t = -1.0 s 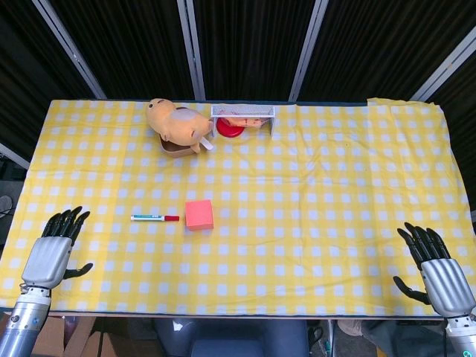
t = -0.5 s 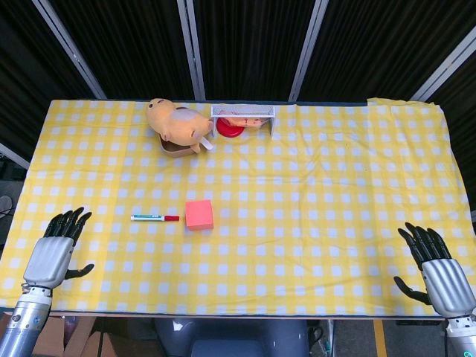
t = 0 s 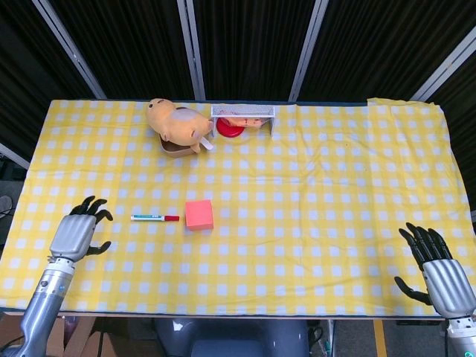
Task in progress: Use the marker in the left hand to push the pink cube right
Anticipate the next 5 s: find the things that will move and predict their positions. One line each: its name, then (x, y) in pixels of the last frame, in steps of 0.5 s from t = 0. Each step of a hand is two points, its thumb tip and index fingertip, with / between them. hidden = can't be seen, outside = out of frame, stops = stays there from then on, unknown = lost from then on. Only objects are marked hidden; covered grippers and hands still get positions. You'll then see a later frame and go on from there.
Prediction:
marker with red cap: (155, 218) (155, 218) (155, 218) (156, 219) (153, 219) (160, 218) (178, 218) (194, 218) (204, 218) (206, 218) (224, 217)
pink cube: (199, 215) (199, 215) (199, 215) (199, 215) (199, 215) (204, 215) (215, 216) (230, 218) (240, 218) (242, 219) (260, 220)
left robot hand: (110, 242)/(112, 219) (139, 227)/(140, 212) (146, 225)/(147, 213) (150, 223)/(151, 216) (146, 222)/(147, 215) (154, 222)/(155, 214) (172, 222)/(173, 214) (188, 222)/(189, 214) (197, 222)/(198, 214) (199, 222)/(200, 214) (217, 220)/(218, 213)

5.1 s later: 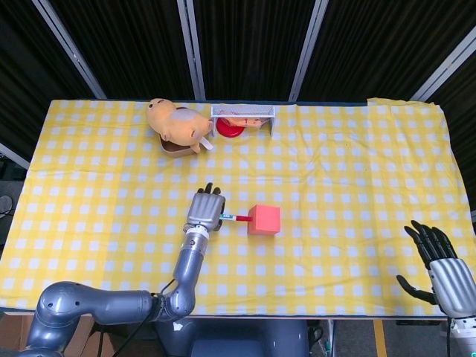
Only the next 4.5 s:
marker with red cap: (228, 217) (238, 220) (234, 220) (244, 223) (256, 224) (257, 224) (228, 222) (174, 220) (160, 223) (157, 224)
pink cube: (264, 220) (275, 223) (275, 223) (279, 223) (292, 224) (298, 225) stops
left robot hand: (221, 220)/(222, 213) (231, 223)/(232, 215) (228, 222)/(228, 215) (236, 226)/(237, 218) (248, 226)/(249, 219) (250, 226)/(252, 219) (221, 224)/(222, 217) (167, 223)/(168, 216) (150, 228)/(152, 208) (131, 235)/(131, 194)

